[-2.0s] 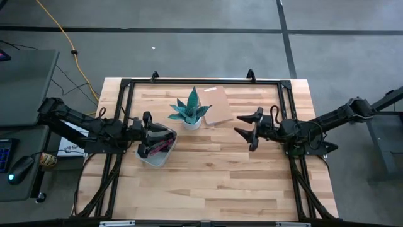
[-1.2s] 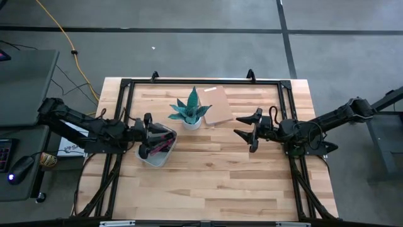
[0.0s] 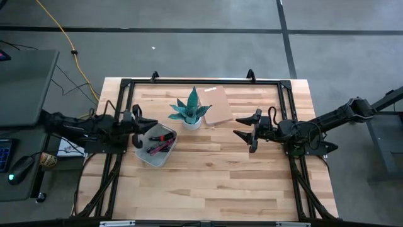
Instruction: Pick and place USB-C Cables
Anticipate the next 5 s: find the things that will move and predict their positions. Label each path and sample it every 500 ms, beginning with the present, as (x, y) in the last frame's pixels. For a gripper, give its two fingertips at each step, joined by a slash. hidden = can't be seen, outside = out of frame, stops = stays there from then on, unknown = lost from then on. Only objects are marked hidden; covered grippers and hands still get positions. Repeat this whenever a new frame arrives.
robot's left gripper: (158, 122)/(158, 122) (158, 124)/(158, 124) (158, 130)/(158, 130) stops
robot's right gripper: (233, 130)/(235, 120) (233, 131)/(235, 121) (233, 132)/(235, 122) (233, 131)/(235, 122) (245, 124)/(245, 124) (253, 122)/(253, 122) (251, 125)/(251, 125) (249, 136)/(249, 136) stops

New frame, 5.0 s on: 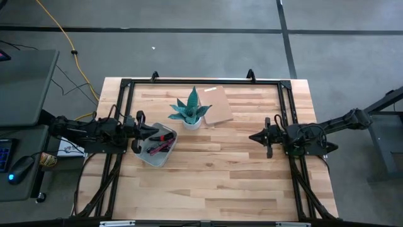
robot's right gripper: (249, 137)/(249, 137) (252, 134)/(252, 134) stops

